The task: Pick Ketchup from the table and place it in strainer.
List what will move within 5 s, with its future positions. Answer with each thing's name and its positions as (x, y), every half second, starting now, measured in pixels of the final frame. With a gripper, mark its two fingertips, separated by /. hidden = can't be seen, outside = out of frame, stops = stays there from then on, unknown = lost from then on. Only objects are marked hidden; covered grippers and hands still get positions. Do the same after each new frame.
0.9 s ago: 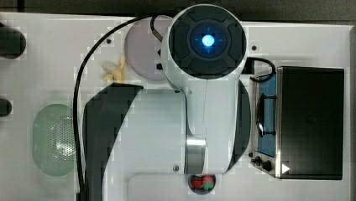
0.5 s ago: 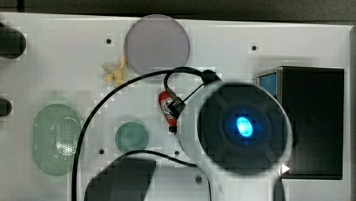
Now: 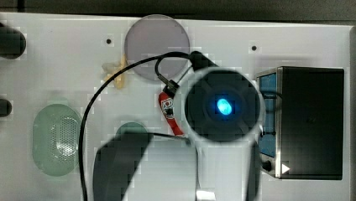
red ketchup bottle: (171, 112) hidden hidden hidden (171, 112) (173, 111) (171, 110) (154, 109) (102, 124) (65, 133) (63, 133)
robot gripper: (180, 107)/(217, 127) (161, 108)/(195, 112) (160, 112)/(191, 111) (159, 116)/(188, 111) (163, 118)/(183, 112) (168, 116)/(180, 113) (166, 116)/(179, 113) (151, 118)/(166, 113) (98, 134)/(115, 129) (62, 144)/(78, 141) (59, 143)/(74, 141)

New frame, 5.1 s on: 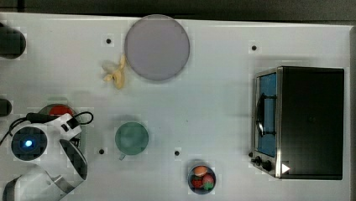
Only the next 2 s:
robot gripper: (60, 143)/(75, 140) (53, 143)/(80, 140) (69, 133)/(105, 131) (88, 122)/(132, 121) (97, 117)/(146, 115)

